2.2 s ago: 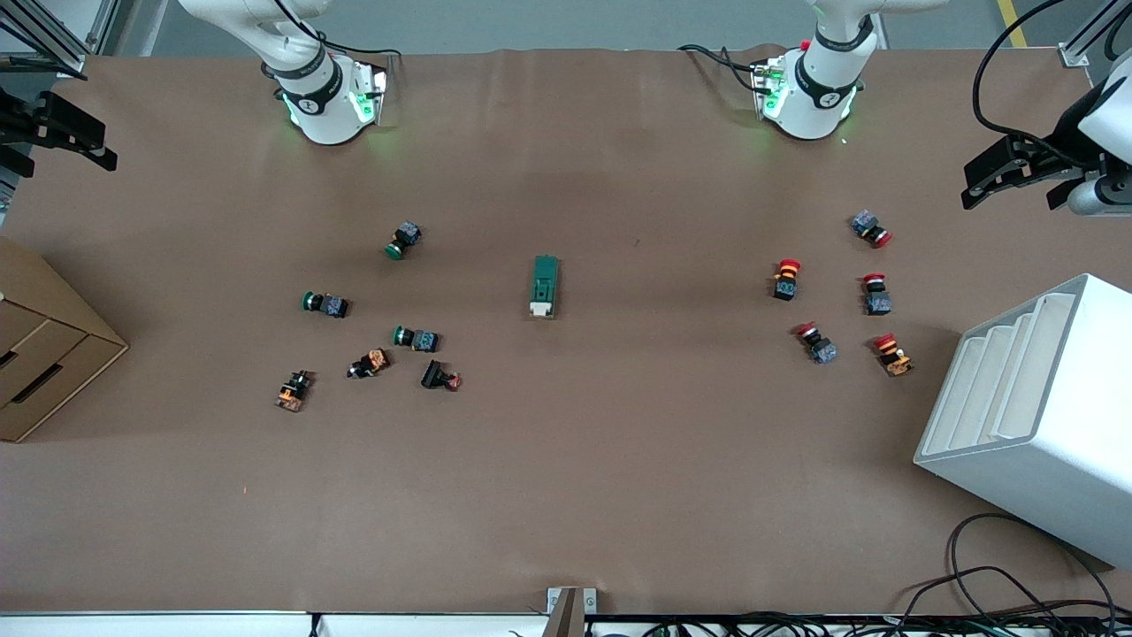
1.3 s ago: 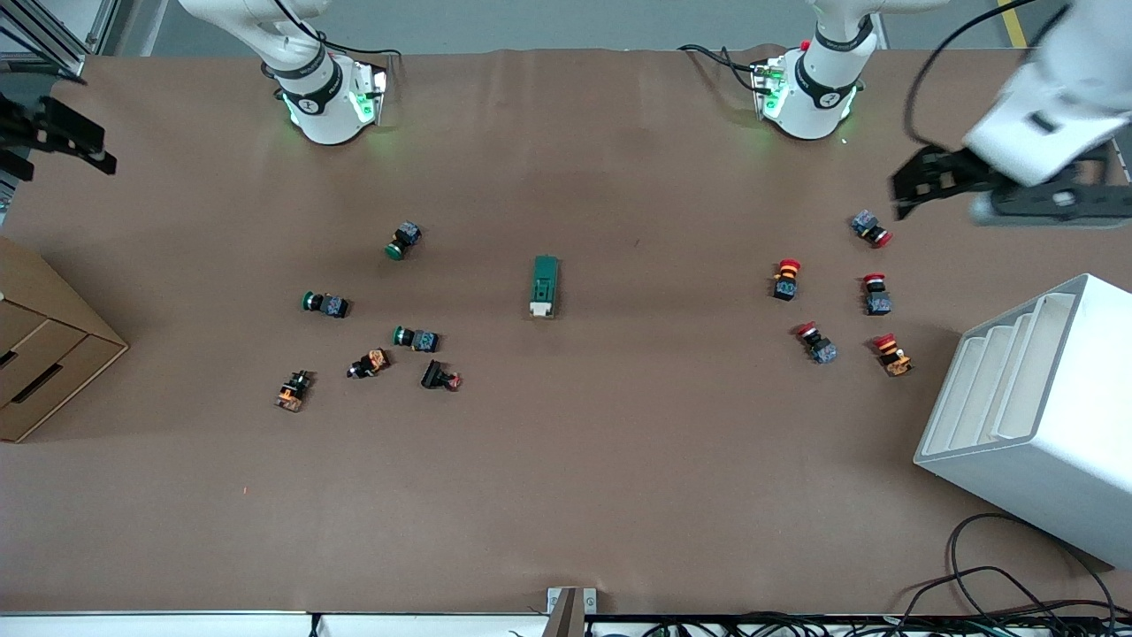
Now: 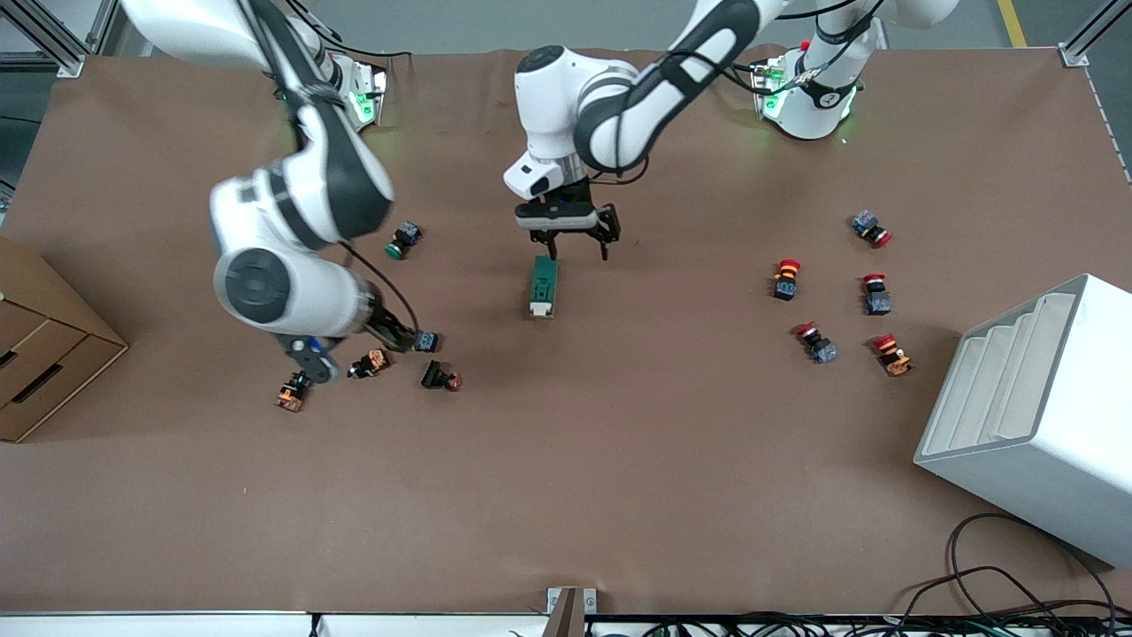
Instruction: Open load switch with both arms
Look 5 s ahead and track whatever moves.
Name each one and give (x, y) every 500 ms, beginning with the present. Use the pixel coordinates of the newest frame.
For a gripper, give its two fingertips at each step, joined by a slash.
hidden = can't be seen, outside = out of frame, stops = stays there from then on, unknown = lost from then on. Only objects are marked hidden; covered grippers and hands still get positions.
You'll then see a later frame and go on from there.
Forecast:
robot's left gripper: (558, 259)/(606, 258) (530, 242)/(572, 243) (527, 258)/(569, 262) (529, 263)/(571, 266) (527, 264)/(569, 270) (528, 256)/(570, 261) stops
robot's right gripper: (367, 291)/(405, 330) (469, 305)/(483, 354) (516, 297)/(521, 344) (531, 284)/(535, 329) (533, 269)/(539, 314) (531, 262)/(537, 308) (535, 250)/(542, 295) (536, 244)/(543, 289) (536, 235)/(544, 280) stops

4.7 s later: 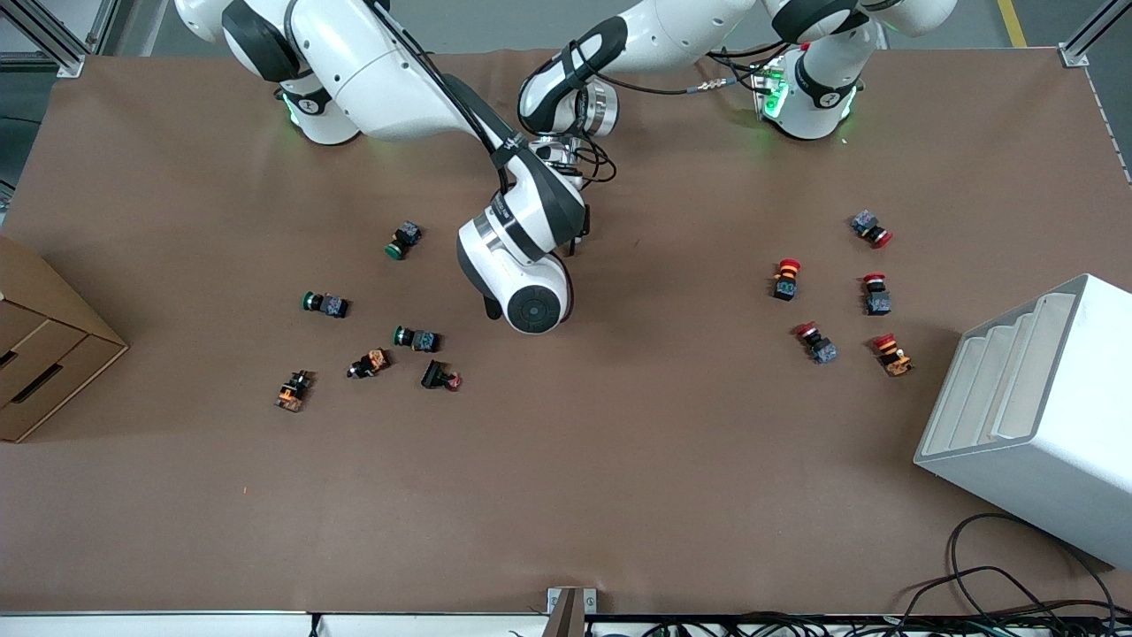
robot's left gripper: (529, 251)/(571, 256) (529, 251)/(571, 256) (529, 251)/(571, 256) (529, 251)/(571, 256) (529, 251)/(571, 256) (529, 251)/(571, 256) (530, 250)/(572, 252) (522, 253)/(565, 250) (523, 245)/(573, 230) (601, 289)/(659, 264) (739, 339)/(802, 308)
robot's right gripper: (537, 231)/(545, 276) (537, 229)/(545, 273) (538, 229)/(546, 273) (538, 228)/(546, 272) (533, 232)/(543, 276) (452, 271)/(484, 312) (301, 318)/(357, 337) (120, 310)/(188, 308) (49, 271)/(125, 270) (63, 249)/(135, 245) (82, 236)/(154, 229)

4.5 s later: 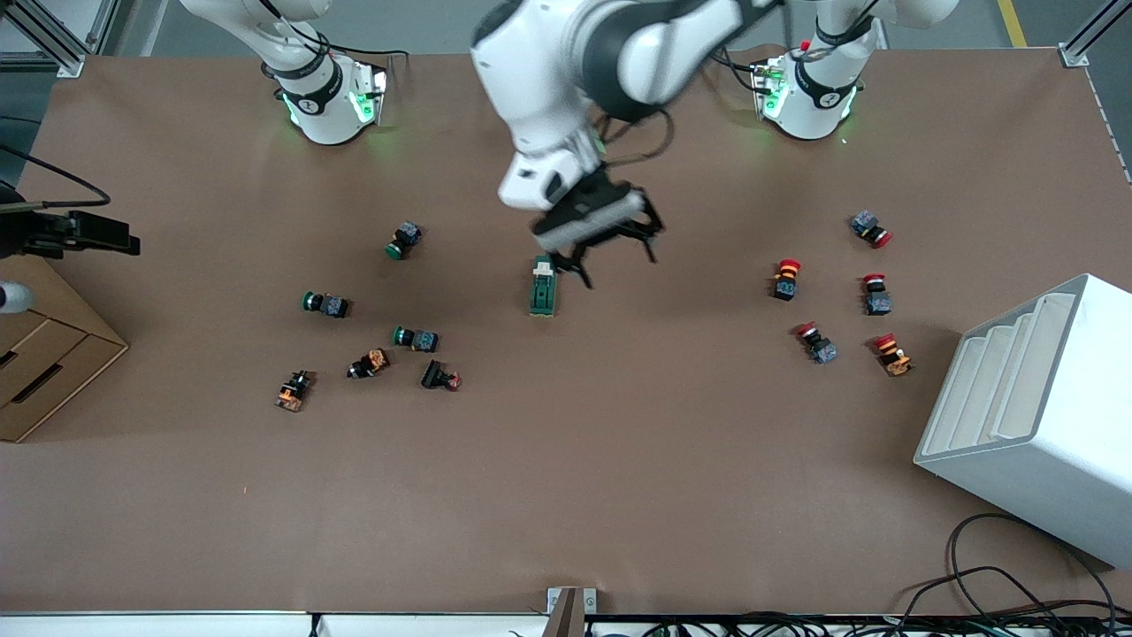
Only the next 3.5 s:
robot's left gripper: (590, 283)/(648, 259) (732, 337)/(794, 306) (794, 343)/(858, 311) (904, 318)/(973, 293) (974, 253)/(1057, 246) (983, 213)/(1065, 210) (991, 180)/(1074, 178) (969, 176)/(1046, 172)
robot's right gripper: (65, 251)/(137, 247) (80, 240)/(152, 233) (61, 186)/(137, 178) (33, 146)/(112, 140) (51, 154)/(129, 146) (46, 162)/(125, 154) stops

